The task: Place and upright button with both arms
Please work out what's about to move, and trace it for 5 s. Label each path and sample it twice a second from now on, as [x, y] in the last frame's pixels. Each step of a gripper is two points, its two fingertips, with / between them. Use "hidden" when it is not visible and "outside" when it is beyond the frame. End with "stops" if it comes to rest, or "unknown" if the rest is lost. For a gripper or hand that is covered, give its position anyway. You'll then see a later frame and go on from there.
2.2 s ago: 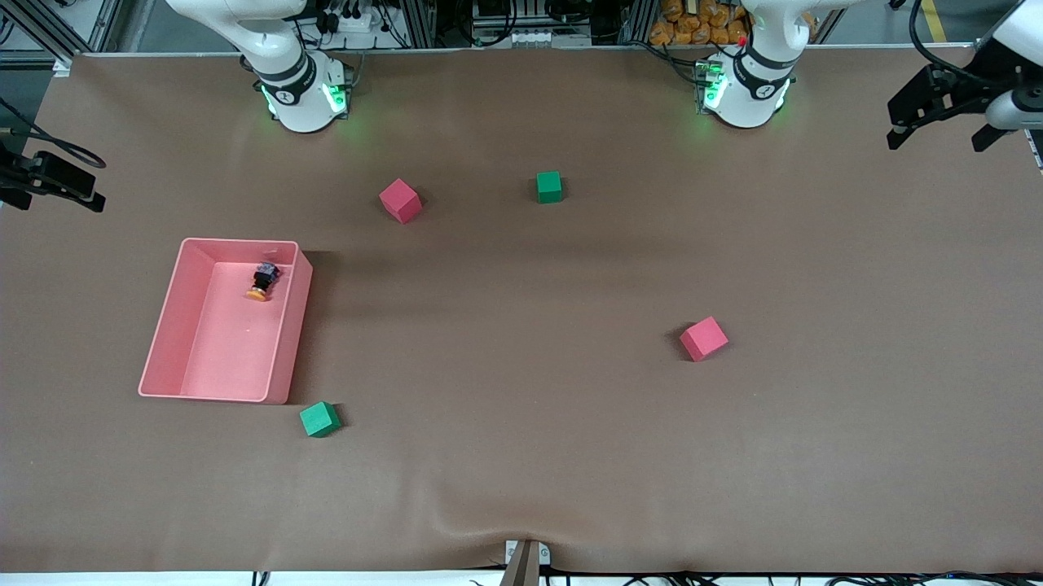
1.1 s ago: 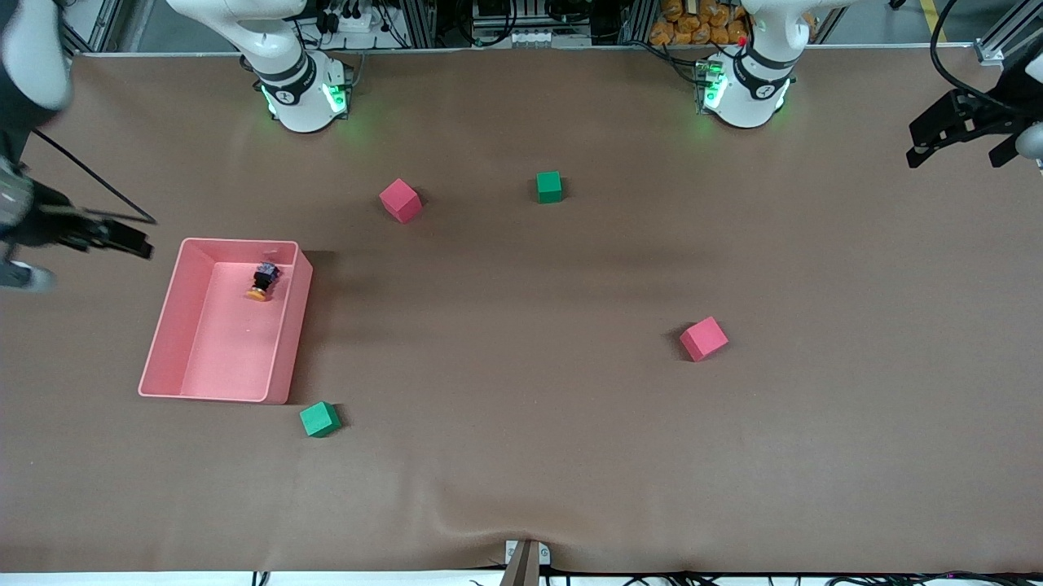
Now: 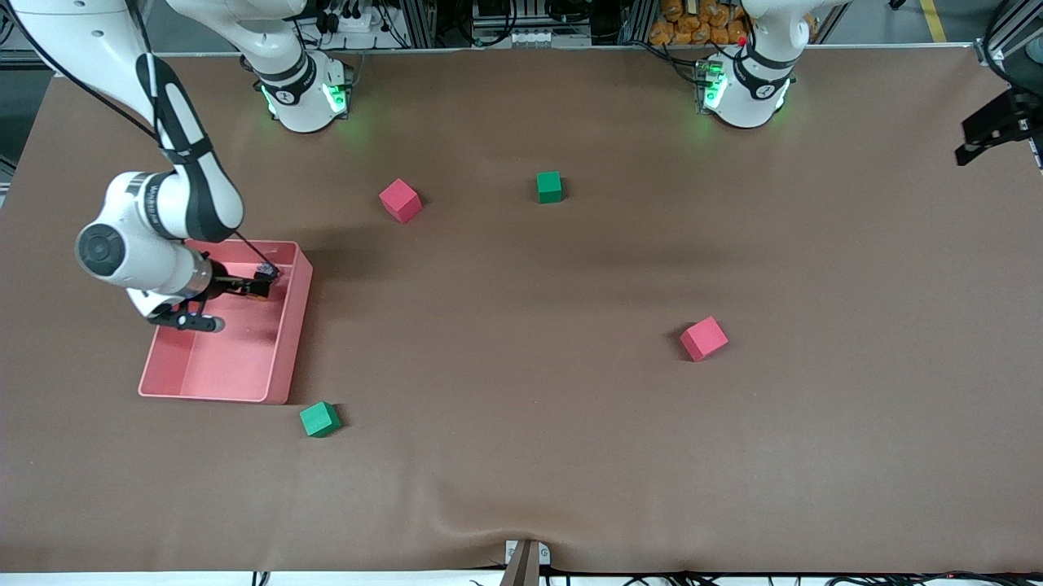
black push button with orange cap: [264, 280] [264, 280] [264, 280] [241, 288] [218, 296] [228, 307] [362, 297] [497, 294] [541, 296] [556, 291] [557, 290]
robot's left gripper: [959, 160]/[1038, 160] [939, 172]/[1015, 172] [900, 181]/[974, 179] [901, 184]/[974, 182] [902, 185]/[975, 183] [901, 186]/[974, 184] [900, 186]/[972, 184] [899, 186]/[972, 184] [898, 185]/[970, 183] [882, 183]/[955, 184] [877, 183]/[949, 184]
robot's right gripper: [220, 287]/[261, 293] [241, 268]/[279, 274] [250, 268]/[283, 275] [255, 279]/[271, 282] [210, 287]/[228, 287] [212, 308]/[234, 302] [349, 293]/[371, 286] [478, 287]/[498, 282] [528, 298]/[546, 293] [544, 285]/[565, 281] [537, 290]/[579, 282]

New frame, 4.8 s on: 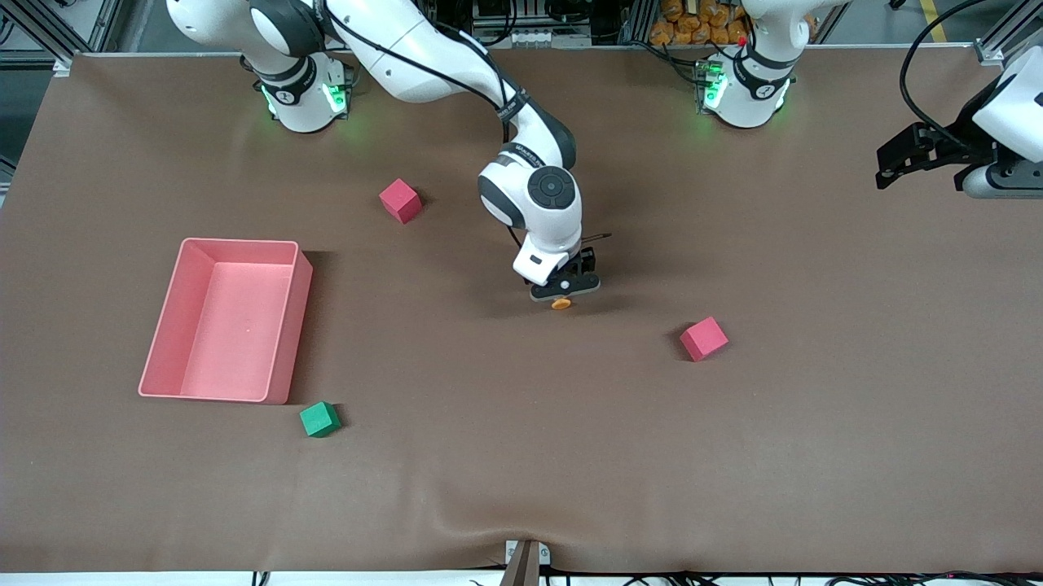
robot's left gripper: [882, 183]/[954, 184] [875, 182]/[948, 183] [867, 181]/[940, 183] [854, 177]/[926, 181] [833, 180]/[904, 184] [697, 219]/[756, 223] [571, 231]/[621, 225] [553, 252]/[598, 244] [541, 270]/[583, 263] [537, 276]/[579, 271] [537, 284]/[578, 277]
robot's right gripper: [542, 285]/[575, 278] [507, 295]/[553, 286] [377, 305]/[431, 292] [192, 281]/[251, 270] [85, 227]/[148, 217] [69, 201]/[136, 192] [39, 190]/[108, 186] [43, 189]/[110, 188] [43, 189]/[111, 188] [38, 185]/[106, 188] [32, 175]/[101, 179]

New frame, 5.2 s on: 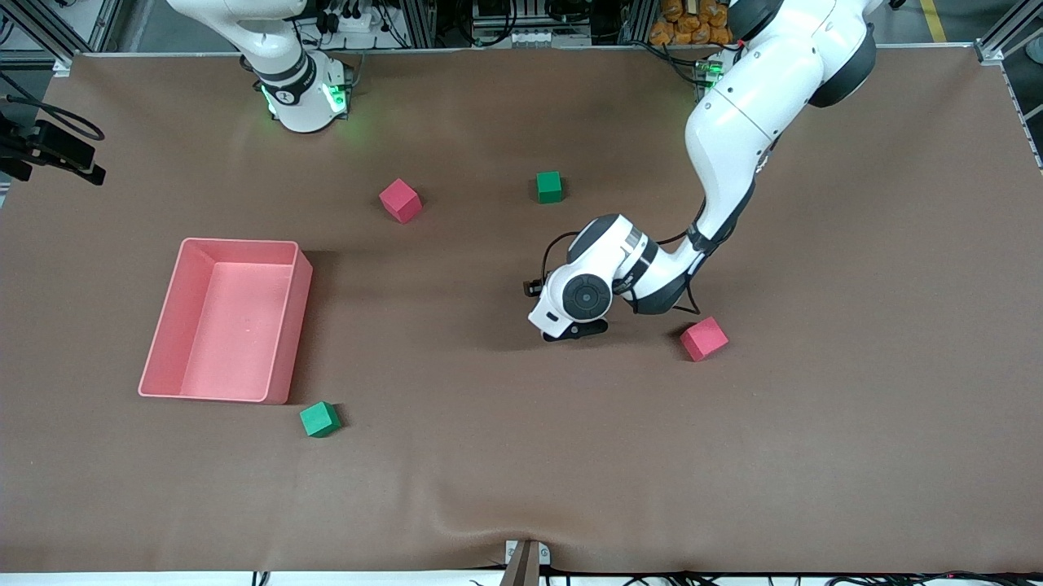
robot's left gripper: [537, 285]/[577, 278] [545, 283]/[568, 278] [535, 285]/[552, 280] [488, 268]/[506, 264] [464, 249]/[483, 246] [452, 259]/[471, 255] [449, 267]/[467, 265] [450, 258]/[468, 258] [439, 243]/[475, 243] [421, 173]/[461, 168] [410, 157]/[457, 148]
robot's right gripper: [32, 175]/[100, 178] [33, 174]/[101, 178] [34, 174]/[102, 178] [33, 179]/[101, 182] [39, 184]/[107, 186] [43, 185]/[112, 187] [43, 192]/[111, 194] [43, 201]/[110, 204] stops

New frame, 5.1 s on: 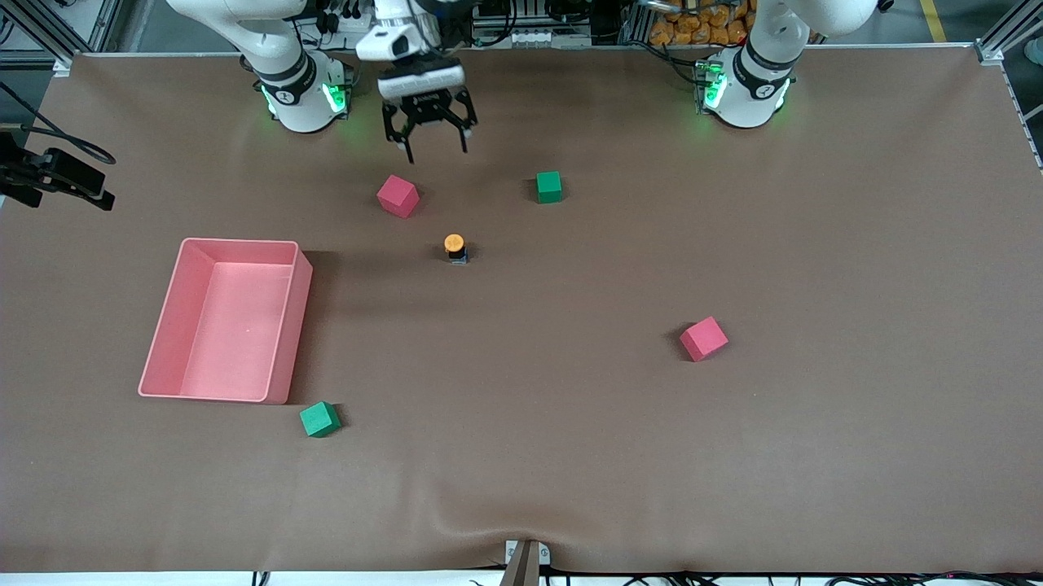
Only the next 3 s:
robot's left gripper: [414, 164]/[463, 154] [498, 233]/[554, 217] [661, 279]/[721, 259] [809, 268]/[877, 255] [872, 209]/[945, 205] [890, 156]/[962, 152] [891, 143]/[961, 138]

